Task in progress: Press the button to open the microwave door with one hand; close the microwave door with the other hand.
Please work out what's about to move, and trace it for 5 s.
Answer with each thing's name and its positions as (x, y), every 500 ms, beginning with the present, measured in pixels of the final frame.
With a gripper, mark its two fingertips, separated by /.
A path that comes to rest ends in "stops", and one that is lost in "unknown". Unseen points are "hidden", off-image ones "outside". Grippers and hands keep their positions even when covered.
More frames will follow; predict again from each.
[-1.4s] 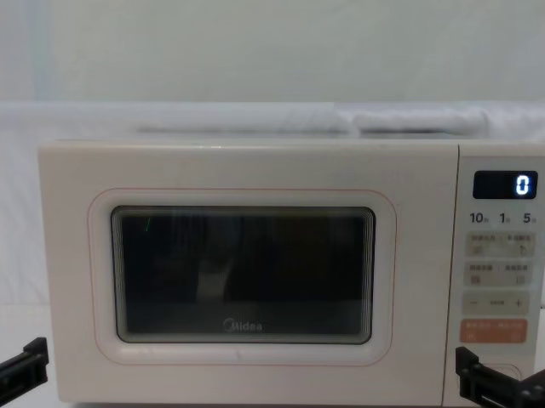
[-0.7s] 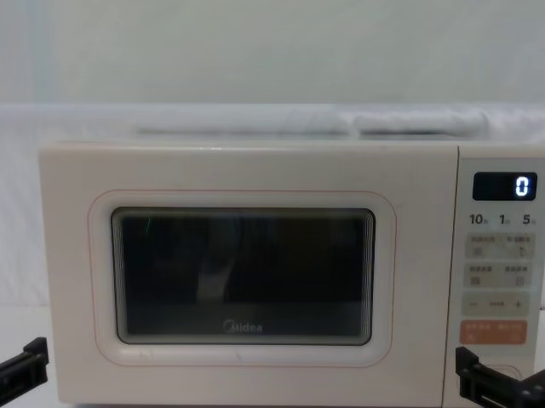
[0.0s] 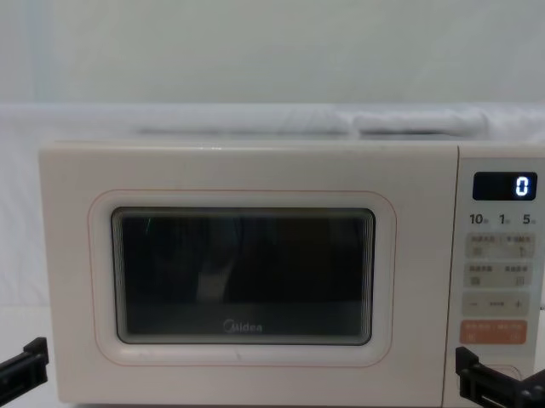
right gripper: (457, 360)/(463, 354) (476, 356)/(484, 351) (494, 352)/(505, 348) (505, 349)/(518, 346) (506, 349)/(517, 346) (501, 353)/(511, 349) (502, 362)/(511, 358) (515, 368)/(524, 365) (512, 375)/(520, 372) (498, 378)/(506, 374) (489, 381)/(497, 377)

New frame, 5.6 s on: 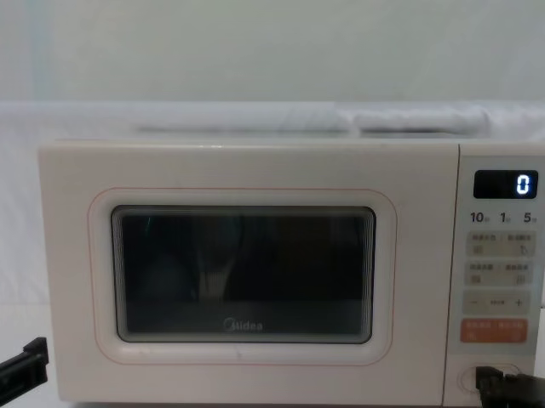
cream microwave door with window: (250, 274) (250, 274) (251, 274) (251, 275) (244, 284) (147, 286) (38, 282) stops
right gripper: (478, 377)/(486, 372) (478, 376)/(487, 372) (478, 375)/(487, 371) (479, 375)/(487, 371) (478, 374)/(486, 369) (484, 373)/(492, 369) (499, 375)/(508, 370) (516, 363)/(525, 360) outside outside outside

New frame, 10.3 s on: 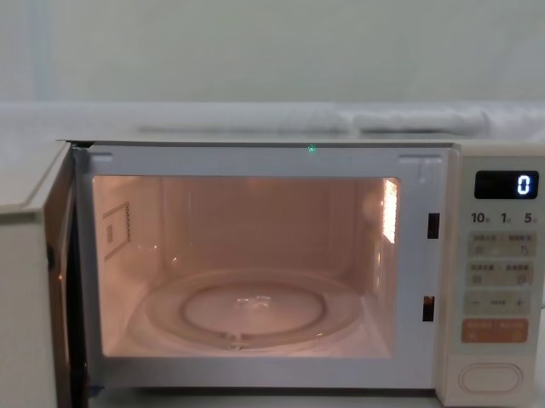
cream microwave door with window: (37, 280) (126, 287) (222, 288) (256, 285) (261, 283) (261, 281) (259, 278) (255, 275) (253, 275) stops
left gripper: outside (77, 202)/(86, 209) (197, 194)/(207, 200) (294, 187)/(305, 191) (364, 184)/(376, 188) (409, 186)/(421, 189) (419, 191)/(430, 195) (417, 185)/(427, 190) (418, 190)/(428, 193) (415, 189)/(425, 192) (412, 188)/(422, 192)

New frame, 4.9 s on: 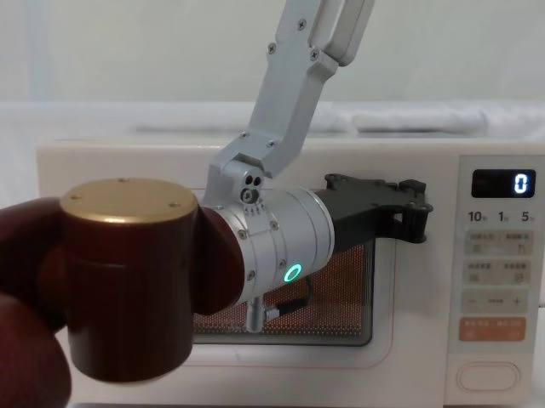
left gripper: (413, 189)/(423, 192) (409, 188)/(419, 191) (422, 174)/(434, 178) (302, 213)/(312, 217) outside outside outside outside outside outside outside

